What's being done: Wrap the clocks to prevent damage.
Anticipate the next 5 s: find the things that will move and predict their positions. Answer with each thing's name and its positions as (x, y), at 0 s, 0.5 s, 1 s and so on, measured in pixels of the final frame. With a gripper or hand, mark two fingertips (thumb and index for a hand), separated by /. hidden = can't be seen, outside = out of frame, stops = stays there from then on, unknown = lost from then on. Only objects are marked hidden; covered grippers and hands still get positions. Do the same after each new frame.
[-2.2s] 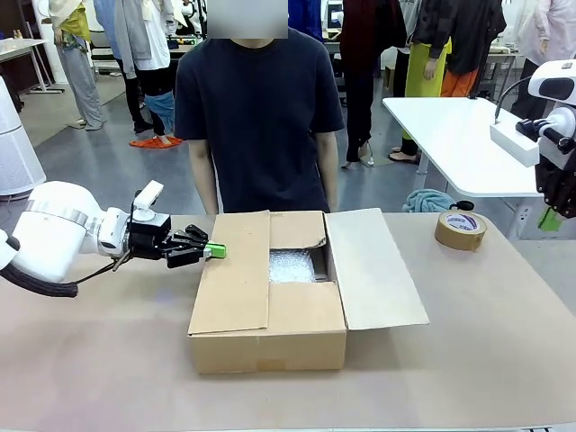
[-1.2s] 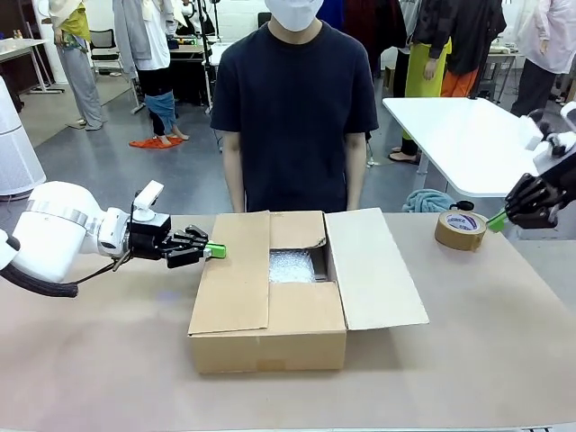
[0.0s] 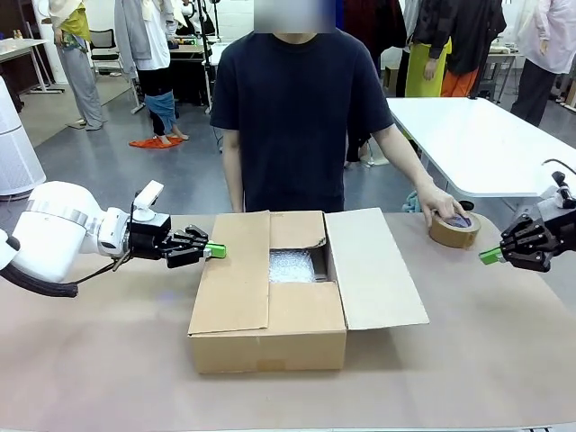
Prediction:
brown cardboard box: (297, 291) (297, 291) (297, 291) (297, 291) (297, 289) (294, 285) (288, 282) (273, 285) (269, 291) stops
roll of brown packing tape: (455, 229) (347, 178) (306, 180) (298, 179) (298, 179) (299, 179) (300, 179) (302, 177) (305, 166) (294, 163) (277, 175)
hand on the left: outside outside outside outside outside outside outside (268, 210)/(259, 219) (288, 168)/(287, 182) (283, 160)/(283, 168) (268, 202)/(268, 212)
hand on the right: (429, 225)/(450, 221) (353, 162)/(357, 176) (315, 164)/(316, 176) (307, 163)/(308, 175) (307, 161)/(308, 174) (309, 161)/(309, 173) (311, 160)/(310, 172) (311, 159)/(311, 171) (309, 142)/(311, 157) (298, 137)/(301, 152) (279, 149)/(285, 164)
robot's right gripper: (482, 260)/(482, 260) (449, 272)/(449, 273) (417, 272)/(417, 273) (412, 273)/(412, 273) (391, 266)/(391, 267) (380, 249)/(380, 249) (364, 246)/(364, 247) (332, 262)/(333, 262) (324, 272)/(325, 272) stops

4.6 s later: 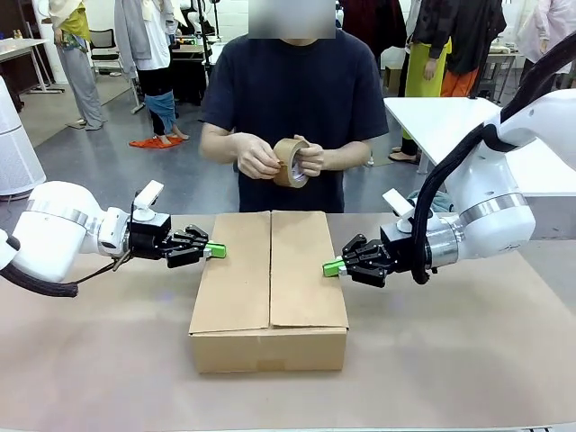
roll of brown packing tape: (291, 163) (274, 177) (261, 190) (266, 197) (268, 202) (267, 202) (266, 203) (266, 196) (268, 190) stops
hand on the left: (280, 161)/(280, 167) (265, 213)/(265, 223) (255, 266)/(255, 281) (262, 320)/(263, 334) (269, 330)/(270, 345) (275, 326)/(276, 340) (291, 317)/(283, 342) (300, 315)/(284, 347) stops
hand on the right: (295, 137)/(299, 151) (275, 152)/(282, 167) (259, 166)/(269, 180) (262, 177)/(273, 187) (264, 184)/(279, 198) (263, 184)/(278, 199) (262, 185)/(277, 200) (260, 175)/(274, 187) (262, 166)/(275, 179) stops

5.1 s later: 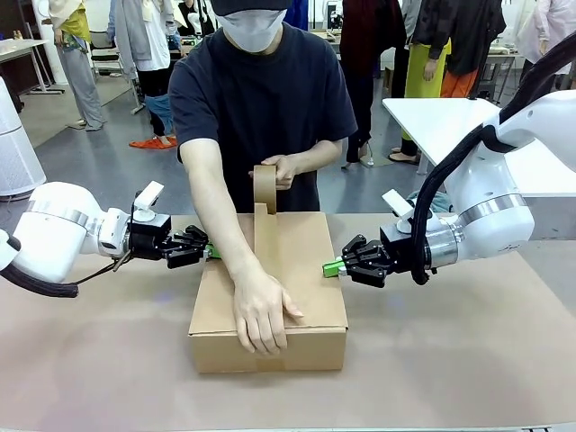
roll of brown packing tape: (265, 188) (268, 194) (270, 200) (272, 208) (273, 213) (273, 214) (274, 207) (309, 196) (389, 185) (438, 224) (444, 224)
hand on the left: (302, 316)/(284, 348) (302, 316)/(284, 349) (302, 316)/(284, 349) (301, 317)/(280, 357) (286, 230)/(281, 251) (278, 212)/(282, 224) (273, 214)/(283, 225) (273, 214)/(282, 225) (273, 215)/(282, 225) (267, 216)/(274, 228) (268, 215)/(275, 227)
hand on the right: (262, 163)/(273, 175) (265, 173)/(276, 184) (268, 183)/(279, 194) (269, 192)/(281, 202) (270, 198)/(283, 208) (270, 199)/(284, 209) (272, 195)/(285, 206) (303, 190)/(317, 195) (373, 178)/(390, 175) (421, 212)/(437, 212) (423, 212)/(438, 214)

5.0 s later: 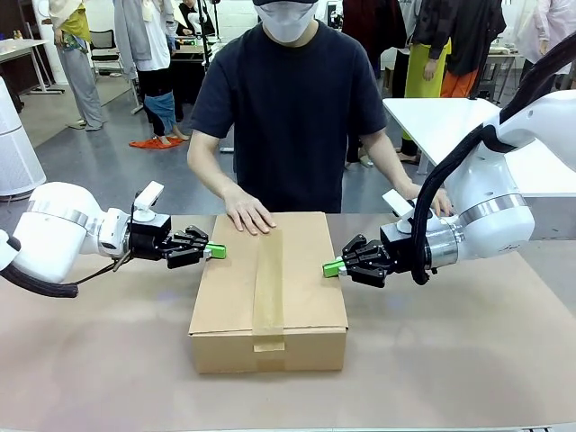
brown cardboard box: (269, 293) (269, 293) (269, 293) (269, 293) (269, 293) (269, 293) (269, 293) (269, 293) (269, 293) (275, 253) (323, 200)
hand on the left: (268, 215)/(275, 227) outside outside outside outside outside outside (233, 191)/(227, 196) (224, 207)/(212, 234) (231, 186)/(215, 214) (280, 150)/(275, 172)
hand on the right: (423, 212)/(438, 214) outside outside outside outside outside outside (322, 185)/(328, 192) (321, 204)/(333, 231) (319, 184)/(334, 210) (331, 155)/(350, 175)
robot's left gripper: (225, 253)/(226, 253) (225, 253)/(226, 252) (225, 253)/(226, 252) (225, 253)/(226, 252) (222, 252)/(222, 252) (147, 230)/(147, 230) (106, 214)/(106, 214) stops
robot's right gripper: (324, 271)/(324, 271) (324, 271)/(324, 271) (324, 271)/(324, 271) (324, 271)/(324, 271) (326, 267)/(326, 267) (383, 217)/(383, 218) (428, 211)/(428, 211) (426, 205)/(426, 206) stops

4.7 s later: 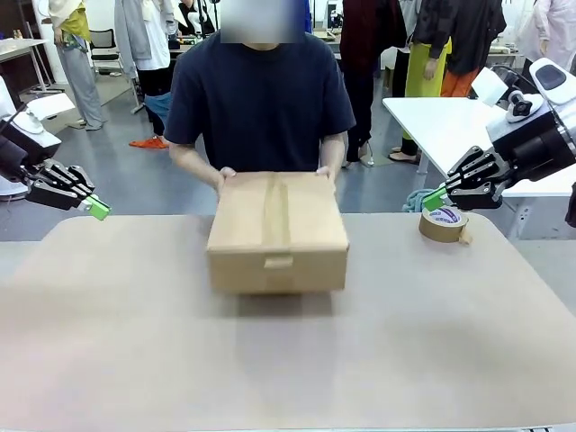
brown cardboard box: (277, 233) (354, 178) (422, 133) (459, 131) (488, 136) (500, 143) stops
hand on the left: (235, 173)/(219, 200) (310, 135)/(313, 153) (374, 106)/(393, 116) (408, 107)/(424, 116) (443, 110)/(454, 121) (455, 118)/(464, 129) stops
hand on the right: (318, 171)/(334, 194) (340, 145)/(360, 162) (368, 125)/(393, 136) (426, 126)/(450, 135) (470, 128)/(489, 139) (479, 138)/(495, 149) (476, 139)/(492, 151) stops
robot's left gripper: (107, 215)/(107, 215) (104, 216)/(108, 213) (89, 220)/(111, 205) (92, 221)/(112, 207) (87, 222)/(112, 205) (85, 221)/(111, 203) (84, 221)/(110, 203) (80, 184)/(100, 170) (62, 157)/(78, 145) (49, 181)/(75, 157) (49, 182)/(76, 158)
robot's right gripper: (426, 205)/(426, 205) (426, 204)/(426, 207) (428, 198)/(428, 212) (437, 190)/(440, 218) (438, 192)/(443, 223) (441, 203)/(451, 234) (441, 202)/(452, 233) (457, 159)/(464, 174) (472, 158)/(482, 166) (468, 165)/(479, 174) (468, 165)/(478, 174)

